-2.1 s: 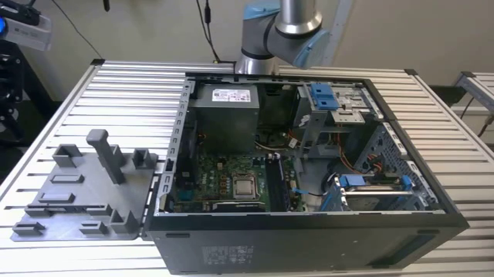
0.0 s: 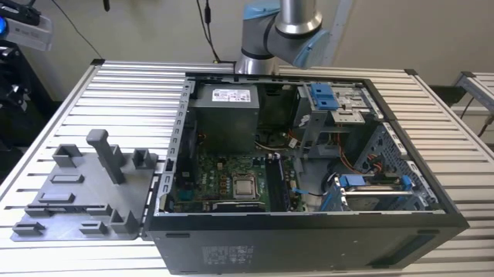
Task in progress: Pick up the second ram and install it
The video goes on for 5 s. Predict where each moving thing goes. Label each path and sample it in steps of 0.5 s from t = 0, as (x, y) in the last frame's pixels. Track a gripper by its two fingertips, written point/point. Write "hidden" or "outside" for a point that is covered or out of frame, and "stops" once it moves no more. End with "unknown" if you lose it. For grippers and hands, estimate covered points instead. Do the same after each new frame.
gripper: (25, 129)/(7, 149) (27, 131)/(9, 151) (29, 134)/(12, 154) (32, 136)/(14, 157) (34, 139)/(17, 159) (37, 142)/(21, 162) (41, 145)/(25, 165) (43, 147)/(27, 167) (45, 149)/(30, 169) (47, 152)/(32, 172) (49, 154)/(34, 174)

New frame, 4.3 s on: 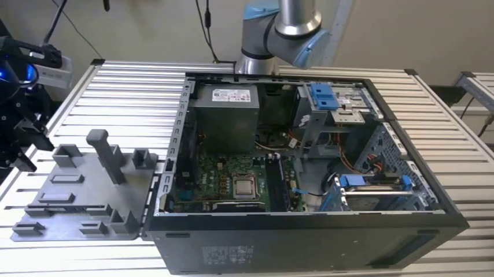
gripper: (46, 151)/(31, 171) (48, 153)/(33, 173) (49, 155)/(35, 175) (51, 157)/(37, 177) (52, 159)/(38, 179) (54, 161)/(41, 181) (55, 163)/(43, 183) (57, 166)/(45, 185) (59, 169)/(47, 188) (61, 171)/(50, 191) (63, 174)/(52, 194)

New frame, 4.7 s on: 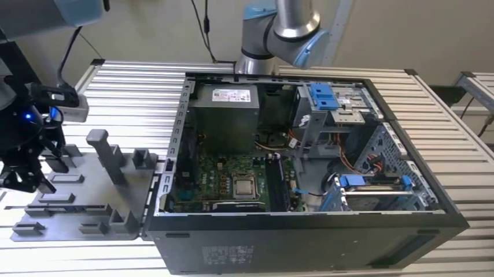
gripper: (62, 173)/(51, 192) (64, 176)/(53, 195) (65, 179)/(54, 198) (66, 181)/(56, 201) (68, 184)/(58, 203) (70, 187)/(60, 206) (70, 189)/(61, 208) (69, 191)/(59, 210) (68, 194)/(59, 213) (69, 197)/(61, 216) (71, 198)/(62, 217)

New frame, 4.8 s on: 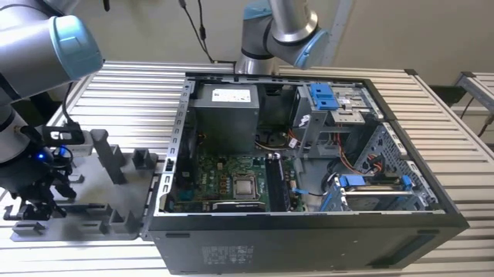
gripper: (70, 198)/(62, 217) (71, 199)/(62, 218) (71, 199)/(62, 218) (71, 199)/(62, 218) (69, 203)/(64, 214) (68, 205)/(66, 212) stops

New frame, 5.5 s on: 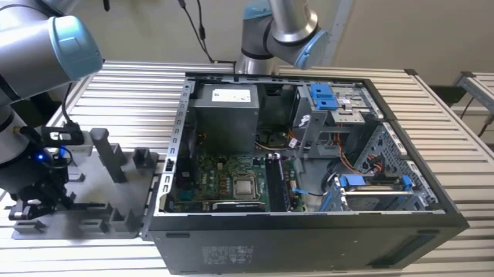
RAM stick: (67, 207) (66, 206) (64, 204) (63, 202) (61, 201) (60, 200) (59, 198) (58, 197) (56, 195) (54, 193) (53, 191)
gripper: (67, 208)/(66, 210) (66, 206)/(65, 208) (65, 205)/(64, 207) (64, 204)/(63, 206) (62, 202)/(61, 204) (60, 200)/(59, 202) (59, 199)/(58, 201) (58, 198)/(57, 200) (56, 196)/(56, 198) (55, 194)/(54, 196) (53, 192)/(52, 194)

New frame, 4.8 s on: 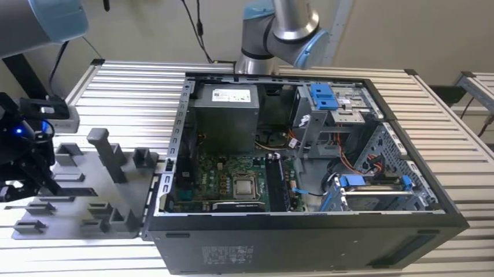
RAM stick: (53, 192) (52, 190) (50, 188) (49, 186) (47, 184) (46, 182) (44, 180) (42, 178) (40, 175) (39, 173) (37, 171)
gripper: (54, 193)/(53, 195) (52, 191)/(51, 193) (50, 189)/(49, 191) (48, 187)/(47, 189) (46, 184)/(45, 186) (44, 182)/(43, 184) (42, 180)/(41, 182) (41, 178)/(39, 180) (39, 177)/(38, 179) (37, 175)/(36, 177) (35, 172)/(34, 174)

